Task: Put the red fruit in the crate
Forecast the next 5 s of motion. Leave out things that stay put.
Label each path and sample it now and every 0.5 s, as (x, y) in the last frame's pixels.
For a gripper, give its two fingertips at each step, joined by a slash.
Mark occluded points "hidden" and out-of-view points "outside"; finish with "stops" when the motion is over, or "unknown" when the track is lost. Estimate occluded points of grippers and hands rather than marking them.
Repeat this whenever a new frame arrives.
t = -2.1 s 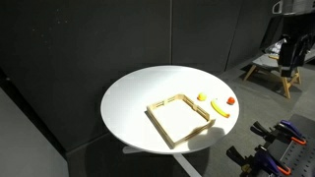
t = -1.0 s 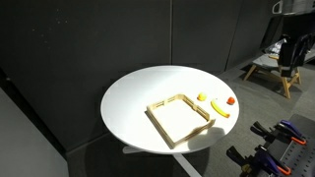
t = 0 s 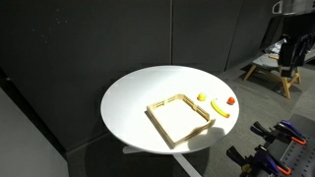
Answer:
gripper: (300, 66)/(287, 77) (299, 66)/(286, 77) (278, 62)/(265, 71) (255, 57)/(241, 63) (248, 59)/(233, 63) (244, 66)/(230, 70) (249, 70)/(235, 73) (255, 70)/(242, 74) (255, 70)/(242, 74) (252, 73)/(239, 77) (248, 79)/(236, 82)

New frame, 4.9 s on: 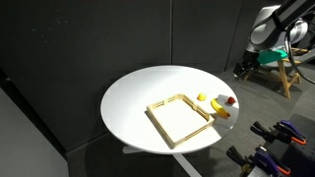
red fruit: (231, 101) (231, 101) (231, 101) (231, 101) (231, 101) (231, 101) (231, 101) (231, 101) (232, 100) (236, 99) (238, 95)
gripper: (249, 77)/(236, 80) (248, 82)/(237, 85) (249, 85)/(237, 88) (246, 89)/(236, 93) (246, 93)/(236, 97) (243, 94)/(233, 98) (241, 96)/(230, 99) (241, 96)/(230, 100) (241, 97)/(230, 101) (239, 99)/(233, 101) (241, 95)/(235, 98)

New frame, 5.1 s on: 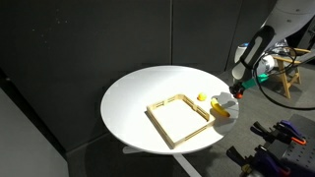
red fruit: (238, 95) (237, 90) (234, 87) (231, 88) (226, 92) (220, 95) (214, 98) (212, 99) (212, 100) (211, 99) (208, 98)
gripper: (241, 95)/(235, 97) (240, 90)/(234, 92) (237, 86)/(231, 89) (234, 87)/(229, 90) (229, 92)/(224, 95) (224, 95)/(218, 98) (218, 97)/(212, 100) (216, 99)/(210, 101) (216, 99)/(210, 102) (215, 99)/(209, 102) (211, 97)/(206, 100)

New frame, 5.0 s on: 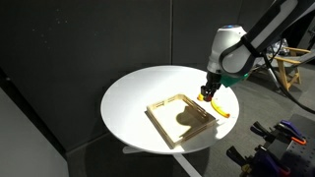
red fruit: (208, 98) (203, 101) (198, 104) (195, 111) (195, 114) (197, 117) (197, 116) (197, 118) (197, 120) (197, 116) (196, 120)
gripper: (211, 97)/(206, 100) (207, 98)/(201, 101) (201, 103)/(196, 106) (199, 109)/(193, 113) (199, 112)/(193, 116) (201, 110)/(192, 116) (201, 106)/(191, 113) (205, 95)/(194, 103) (217, 87)/(205, 94) (231, 82)/(220, 89) (245, 74)/(235, 82)

